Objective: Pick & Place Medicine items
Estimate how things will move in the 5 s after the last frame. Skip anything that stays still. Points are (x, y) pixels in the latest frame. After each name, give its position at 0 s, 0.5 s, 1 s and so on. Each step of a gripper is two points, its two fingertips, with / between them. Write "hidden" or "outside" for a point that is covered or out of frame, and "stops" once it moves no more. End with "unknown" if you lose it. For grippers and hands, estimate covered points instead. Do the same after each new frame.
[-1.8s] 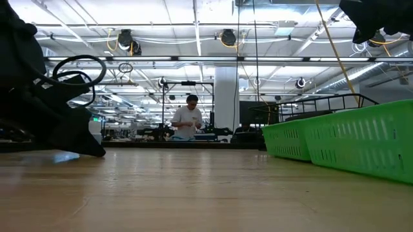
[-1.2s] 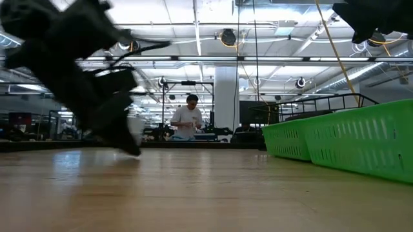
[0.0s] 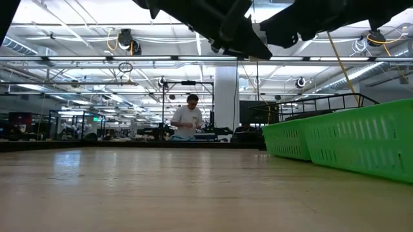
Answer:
translucent white medicine bottle: (256, 43) (253, 46) (255, 46) (330, 13) (401, 39) (412, 72) (399, 92) hidden hidden hidden hidden
robot's left gripper: (262, 56)/(268, 55) (260, 61)/(265, 60) (260, 61)/(267, 57) (240, 35)/(248, 25) (242, 34)/(252, 22) (243, 32)/(254, 18) (243, 29)/(254, 15) (243, 30)/(254, 16) stops
robot's right gripper: (257, 36)/(251, 46) (249, 42)/(244, 48) (248, 44)/(246, 47) outside/(298, 8) (403, 24)/(370, 40) outside/(385, 75) (395, 106)/(361, 109) (405, 106)/(353, 112) (403, 104)/(353, 110) outside/(362, 130) outside/(392, 146)

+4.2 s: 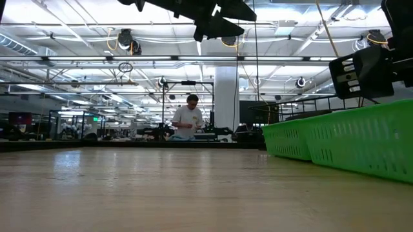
robot's left gripper: (243, 31)/(254, 17) (243, 31)/(254, 17) (242, 33)/(253, 20) (225, 4)/outside outside (151, 41)/(151, 27) (121, 43)/(117, 28) (118, 55)/(115, 41) (115, 60)/(111, 47) (112, 58)/(107, 45) (112, 58)/(107, 44)
robot's right gripper: (402, 94)/(353, 101) outside/(377, 135) outside/(385, 144) outside/(382, 48) outside outside/(352, 17) (351, 13)/(339, 27) (340, 21)/(331, 33) (337, 29)/(329, 38) (335, 35)/(328, 44) (333, 26)/(325, 37)

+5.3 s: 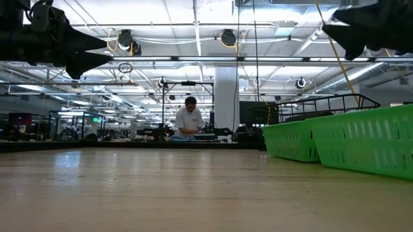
robot's left gripper: (112, 58)/(107, 44) (111, 64)/(106, 50) (109, 63)/(98, 52) (109, 65)/(99, 53) (109, 66)/(99, 55) (108, 71)/(98, 60) stops
robot's right gripper: (329, 29)/(320, 40) (323, 48)/(315, 56) (321, 64)/(313, 69) (322, 69)/(314, 74) (322, 70)/(314, 74) (322, 72)/(314, 75) (327, 74)/(316, 79) stops

